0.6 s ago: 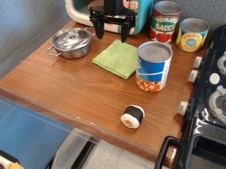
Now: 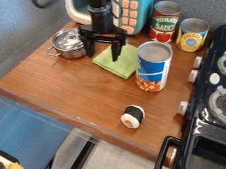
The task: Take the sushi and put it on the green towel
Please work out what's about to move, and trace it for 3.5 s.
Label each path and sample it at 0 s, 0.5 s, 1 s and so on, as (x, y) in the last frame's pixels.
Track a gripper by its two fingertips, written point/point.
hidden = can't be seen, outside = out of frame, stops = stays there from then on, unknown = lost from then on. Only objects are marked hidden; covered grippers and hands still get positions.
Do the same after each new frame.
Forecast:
sushi roll: (133, 117) (133, 117) (133, 117) (133, 117) (127, 99) (117, 59) (124, 42) (122, 40)
black robot gripper: (91, 57)/(115, 61) (102, 81)/(128, 88) (113, 105)/(141, 116) (119, 119)/(143, 130) (116, 106)/(134, 113) (108, 67)/(125, 71) (116, 51)/(130, 54) (114, 48)/(129, 51)

